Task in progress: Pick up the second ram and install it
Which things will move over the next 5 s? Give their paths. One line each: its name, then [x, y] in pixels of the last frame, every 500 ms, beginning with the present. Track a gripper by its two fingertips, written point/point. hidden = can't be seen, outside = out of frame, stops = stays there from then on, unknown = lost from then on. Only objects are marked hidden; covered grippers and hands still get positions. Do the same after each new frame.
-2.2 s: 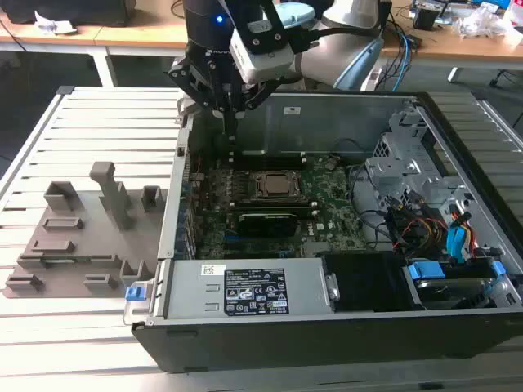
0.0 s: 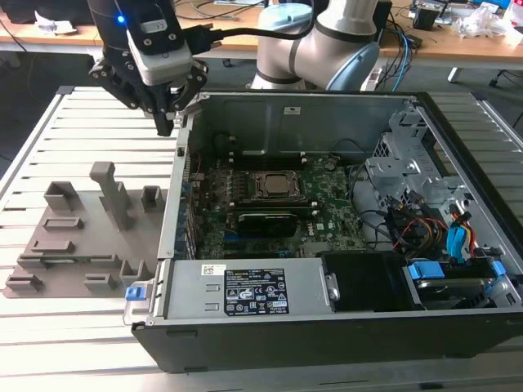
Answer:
robot gripper: [162, 136]/[168, 135] [149, 137]/[156, 136] [139, 137]/[145, 136] [131, 138]/[137, 137] [122, 138]/[129, 137] [113, 139]/[120, 138] [104, 140]/[110, 139] [92, 140]/[99, 140] [80, 141]/[87, 141] [68, 142]/[74, 141] [56, 143]/[62, 142]

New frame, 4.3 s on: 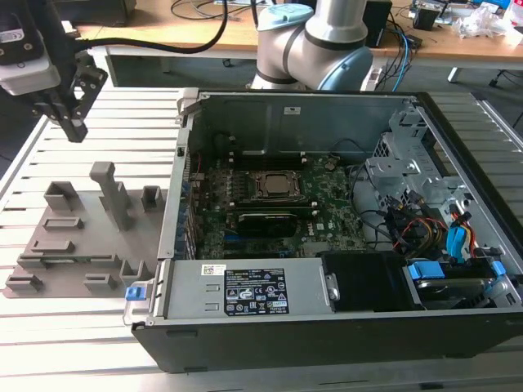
robot gripper: [73, 142]/[79, 141] [61, 143]/[67, 142] [49, 143]/[55, 142] [37, 144]/[43, 143] [30, 145]/[36, 144] [25, 147]/[31, 146] [22, 152]/[28, 151] [19, 157]/[25, 155] [16, 161]/[22, 160] stops

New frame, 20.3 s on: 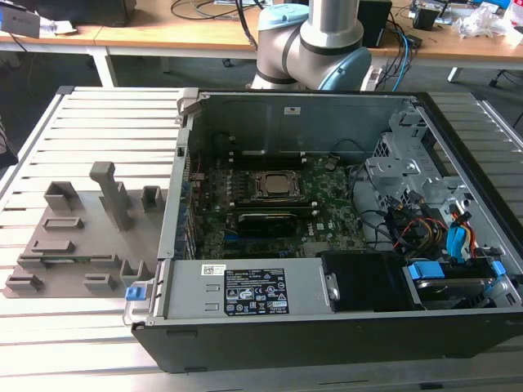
robot gripper: [13, 164]/[14, 160] [13, 164]/[15, 160] [13, 164]/[16, 160] [13, 164]/[17, 160] [14, 165]/[18, 160] [14, 165]/[19, 161] [11, 169]/[21, 156] [8, 171]/[22, 154] [12, 172]/[26, 154] [18, 176]/[31, 158] [22, 180]/[35, 162]

